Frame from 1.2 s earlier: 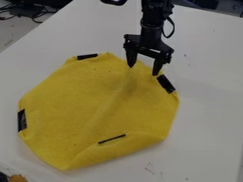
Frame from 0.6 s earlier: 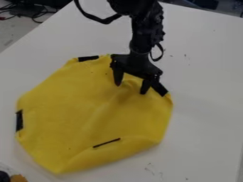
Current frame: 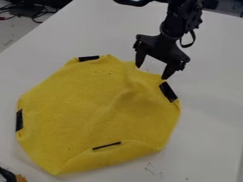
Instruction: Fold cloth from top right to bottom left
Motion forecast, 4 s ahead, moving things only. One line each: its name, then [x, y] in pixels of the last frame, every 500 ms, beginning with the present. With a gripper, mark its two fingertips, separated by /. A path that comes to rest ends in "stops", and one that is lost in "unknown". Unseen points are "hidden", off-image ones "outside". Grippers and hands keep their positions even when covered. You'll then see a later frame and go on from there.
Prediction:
yellow cloth: [95, 112] [95, 112] [96, 112] [95, 112] [96, 112] [95, 112] [93, 112] [86, 116] [77, 119]
black robot gripper: [138, 68]/[163, 79] [166, 85]/[196, 89] [174, 99]/[202, 100] [166, 96]/[193, 100] [160, 95]/[187, 99] [158, 94]/[178, 97] [156, 95]/[167, 96] [135, 88]/[141, 88] [96, 91]/[103, 91]

